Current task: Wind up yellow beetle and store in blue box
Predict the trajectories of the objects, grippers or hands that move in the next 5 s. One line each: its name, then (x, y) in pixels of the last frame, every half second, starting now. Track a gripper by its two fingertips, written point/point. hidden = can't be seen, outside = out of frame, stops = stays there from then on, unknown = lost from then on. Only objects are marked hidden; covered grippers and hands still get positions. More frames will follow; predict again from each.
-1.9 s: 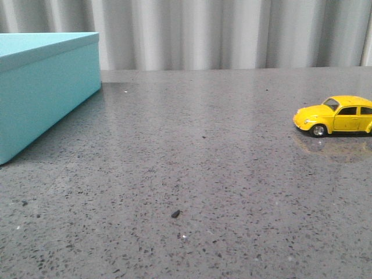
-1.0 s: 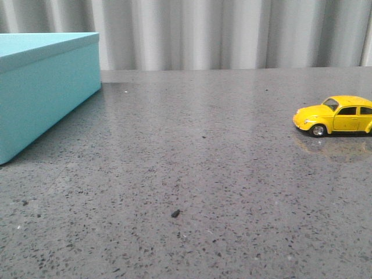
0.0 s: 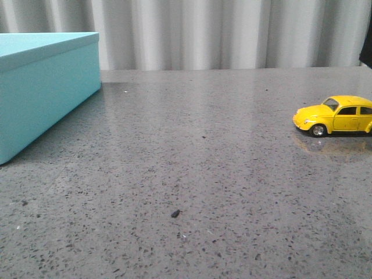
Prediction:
yellow toy beetle car: (341, 116) (341, 116) (340, 116) (339, 116) (346, 116) (358, 116) (369, 116) (352, 115) (253, 118) (137, 121) (117, 121)
robot's right gripper: (330, 68)/(331, 68) (321, 79)/(321, 79) (319, 97)/(319, 97) (317, 96)/(317, 96) (310, 92)/(310, 92) (306, 97)/(306, 97) (346, 99)/(346, 99) outside outside outside outside

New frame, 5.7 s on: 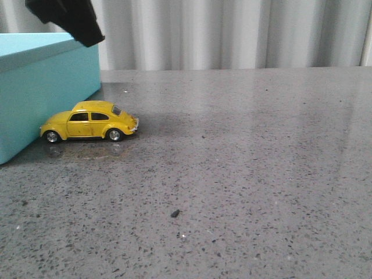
yellow toy beetle car: (90, 122) (90, 122) (90, 122) (90, 122) (96, 113) hidden hidden hidden hidden hidden hidden
robot's left gripper: (99, 26)/(103, 40) (98, 45)/(101, 62) (113, 81)/(110, 99) (115, 109)/(112, 128) (118, 115)/(116, 128) (142, 11)/(145, 20) outside (3, 82)/(17, 82) (5, 69)/(27, 69) outside outside

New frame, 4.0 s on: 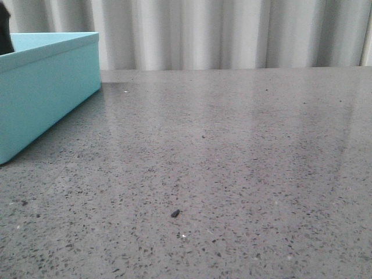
robot's left gripper: (5, 69)/(27, 69) outside outside outside outside outside outside outside outside stops

